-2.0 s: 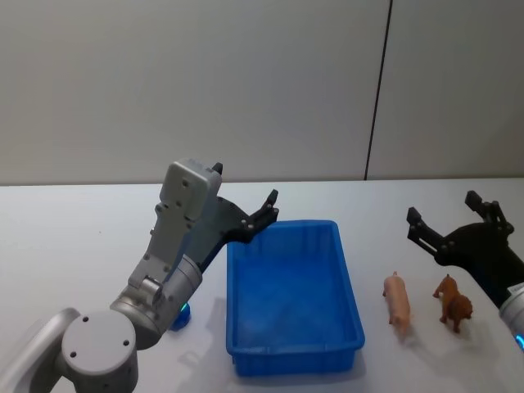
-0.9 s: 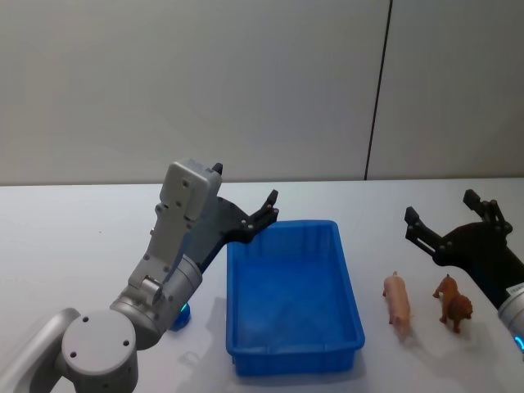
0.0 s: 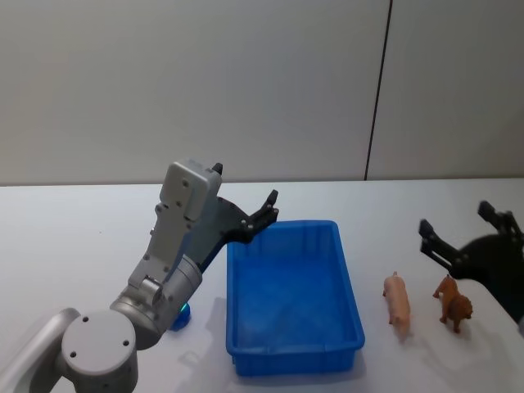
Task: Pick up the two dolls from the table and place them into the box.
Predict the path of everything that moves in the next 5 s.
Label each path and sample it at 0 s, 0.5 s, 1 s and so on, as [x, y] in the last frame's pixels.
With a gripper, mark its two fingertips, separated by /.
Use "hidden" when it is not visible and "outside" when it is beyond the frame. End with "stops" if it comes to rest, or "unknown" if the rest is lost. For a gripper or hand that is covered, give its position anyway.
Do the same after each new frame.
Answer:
brown toy lion: [454, 303] [454, 303] [454, 303] [454, 303] [453, 302] [452, 299] [452, 283] [452, 242] [423, 214] [373, 220] [307, 279]
robot's right gripper: [424, 228]/[479, 210] [466, 273]/[522, 255] [464, 300]/[518, 280] [450, 315]/[500, 296] [432, 312]/[476, 293] [433, 306]/[457, 295] [438, 294]/[459, 285] [440, 252]/[462, 243] [410, 221]/[432, 211] [362, 229]/[381, 219] [311, 260]/[335, 244]

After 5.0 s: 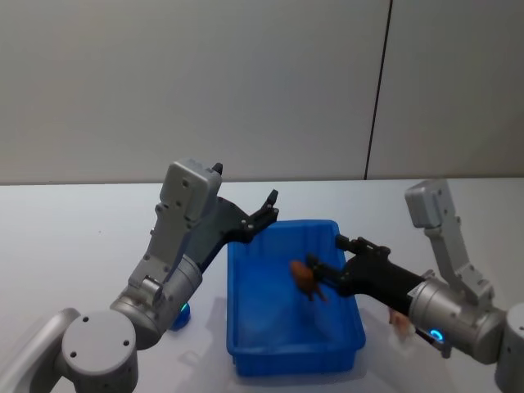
brown toy lion: [307, 279] [259, 305] stops
pink toy pig: [397, 303] [397, 303] [397, 303] [397, 303] [397, 303] [397, 303] [397, 302] [394, 299] [391, 295] [390, 281] [380, 247]
robot's right gripper: [311, 260]/[335, 244] [298, 256]/[336, 231] [341, 213]/[383, 192] [387, 235]/[430, 218] [411, 278]/[455, 265] [396, 297]/[440, 285] [380, 299]/[425, 288] [367, 303]/[410, 291] [370, 301]/[395, 294] [374, 291]/[390, 286] [365, 251]/[382, 246]

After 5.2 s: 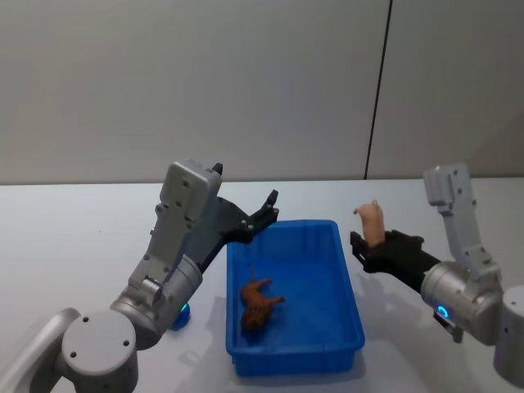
pink toy pig: [373, 232] [337, 276] [309, 311] stops
robot's left gripper: [220, 165]/[272, 192] [220, 165]/[272, 192] [220, 165]/[272, 192] [220, 165]/[272, 192] [220, 166]/[272, 192] [214, 176]/[266, 201] [179, 217]/[231, 237] [153, 264]/[203, 278] [157, 278]/[200, 292] [162, 290]/[203, 304] [153, 298]/[195, 311]
robot's right gripper: [354, 238]/[371, 233] [322, 234]/[337, 229] [289, 259]/[315, 247] [285, 249]/[320, 234] [324, 214]/[363, 203] [384, 201]/[426, 197] [438, 200]/[484, 203] [456, 201]/[502, 207] [462, 202]/[508, 208] stops

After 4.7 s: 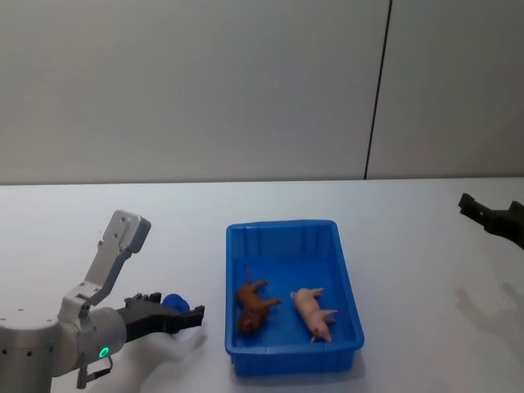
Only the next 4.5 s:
blue pawn-shaped toy: [175, 314] [175, 314] [172, 310] [169, 295] [167, 252] [195, 207] [235, 203] [271, 223] [287, 291] [283, 329]
robot's left gripper: [159, 295]/[200, 309] [152, 298]/[193, 311] [158, 301]/[183, 308] [158, 291]/[178, 297] [156, 245]/[173, 250] [187, 201]/[200, 205] [230, 193]/[238, 197] [266, 214]/[274, 220] [274, 221]/[295, 237] [251, 190]/[285, 213]

